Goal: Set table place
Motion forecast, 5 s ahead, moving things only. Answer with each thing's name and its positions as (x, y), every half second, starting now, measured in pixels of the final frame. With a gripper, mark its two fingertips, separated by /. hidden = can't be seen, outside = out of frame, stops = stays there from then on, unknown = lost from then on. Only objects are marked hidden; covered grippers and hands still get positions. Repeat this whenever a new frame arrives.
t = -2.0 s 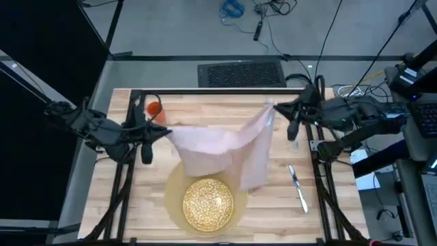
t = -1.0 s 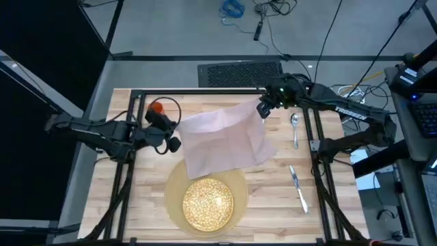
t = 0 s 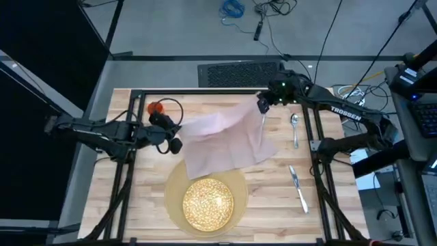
pink cloth napkin: (227, 139) (228, 140) (229, 141) (231, 146) stops
left gripper: (181, 126)/(180, 128) (181, 127)/(181, 129) (182, 128)/(181, 130) (185, 139)/(184, 140) (188, 150)/(188, 151) (190, 156)/(189, 157) (190, 155)/(189, 157) (190, 153)/(189, 156) (190, 151)/(189, 155) (191, 148)/(188, 154) (191, 146)/(189, 151)
right gripper: (257, 94)/(258, 96) (258, 97)/(259, 99) (259, 100)/(260, 103) (266, 113)/(267, 115) (270, 126)/(270, 128) (272, 134)/(273, 137) stops

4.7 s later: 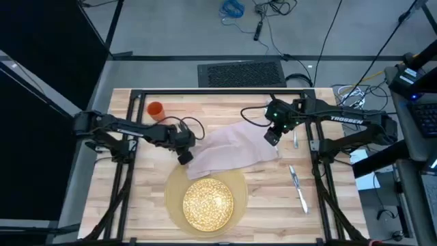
pink cloth napkin: (232, 148) (231, 148) (229, 147) (224, 144) stops
left gripper: (192, 147)/(188, 154) (191, 146)/(189, 150) (188, 141)/(186, 143) (184, 136)/(182, 138) (182, 135)/(180, 137) (183, 135)/(182, 137) (186, 135)/(184, 137) stops
right gripper: (270, 134)/(274, 139) (270, 134)/(274, 139) (270, 134)/(274, 139) (265, 132)/(270, 138) (249, 137)/(256, 143) (233, 149)/(241, 154) (230, 151)/(238, 156) (231, 154)/(239, 159) (229, 152)/(237, 157) (227, 150)/(235, 154) (229, 144)/(236, 148)

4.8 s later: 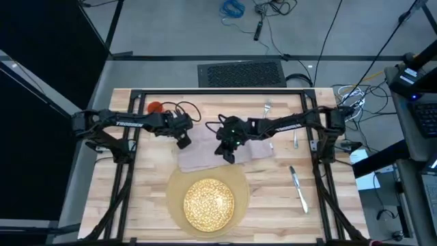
left gripper: (186, 135)/(185, 137) (189, 130)/(187, 132) (188, 129)/(186, 132) (187, 131)/(184, 135) (188, 147)/(180, 153) (190, 149)/(179, 157) (191, 150)/(180, 159) (192, 154)/(180, 163) (192, 156)/(180, 165) (190, 159)/(184, 164) (191, 159)/(187, 162)
right gripper: (226, 149)/(234, 153) (233, 136)/(241, 140) (239, 130)/(246, 134) (241, 128)/(249, 132) (243, 125)/(250, 129) (245, 127)/(253, 131) stops

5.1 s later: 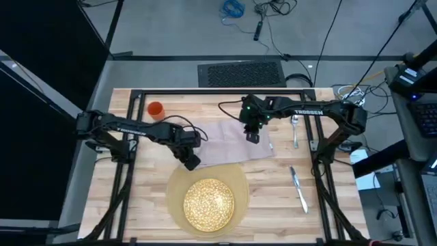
left gripper: (191, 159)/(188, 162) (190, 151)/(182, 157) (193, 147)/(186, 154) (200, 142)/(196, 151) (197, 147)/(194, 156) stops
right gripper: (248, 129)/(255, 133) (248, 129)/(256, 133) (250, 130)/(258, 134) (257, 132)/(264, 138) (264, 145)/(270, 152) (264, 148)/(270, 156) (262, 146)/(268, 154) (260, 149)/(266, 156) stops

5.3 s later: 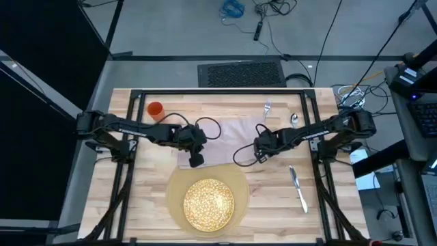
left gripper: (198, 150)/(195, 158) (198, 150)/(195, 158) (198, 150)/(195, 158) (198, 150)/(195, 158) (198, 150)/(195, 158) (202, 147)/(199, 154) (208, 143)/(205, 150) (219, 126)/(216, 131) (228, 120)/(225, 123) (227, 125)/(223, 128) (224, 128)/(219, 129)
right gripper: (262, 153)/(264, 156) (264, 153)/(266, 156) (266, 153)/(269, 156) (267, 153)/(269, 156) (268, 154)/(270, 156) (267, 155)/(269, 158) (266, 157)/(268, 160) (264, 159)/(266, 161) (262, 162)/(264, 165) (262, 161)/(264, 164) (261, 157)/(265, 162)

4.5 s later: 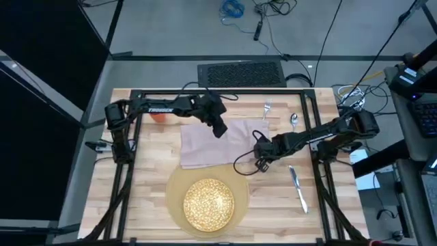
pink cloth napkin: (225, 143) (225, 143) (225, 143) (225, 143) (225, 143) (225, 143) (225, 143) (225, 143) (226, 143) (229, 146) (233, 151)
left gripper: (227, 125)/(223, 128) (224, 128)/(219, 129) (219, 127)/(213, 129) (211, 123)/(204, 124) (202, 118)/(195, 119) (201, 122)/(193, 122) (199, 122)/(194, 123) (198, 123)/(194, 124) (198, 123)/(196, 124) (207, 126)/(205, 126) (221, 140)/(219, 141)
right gripper: (262, 161)/(264, 164) (261, 157)/(265, 162) (255, 155)/(260, 162) (241, 156)/(246, 162) (227, 156)/(233, 163) (227, 159)/(231, 165) (227, 160)/(231, 165) (227, 162)/(230, 165) (227, 162)/(229, 165) (232, 165)/(234, 168) (234, 170)/(236, 173)

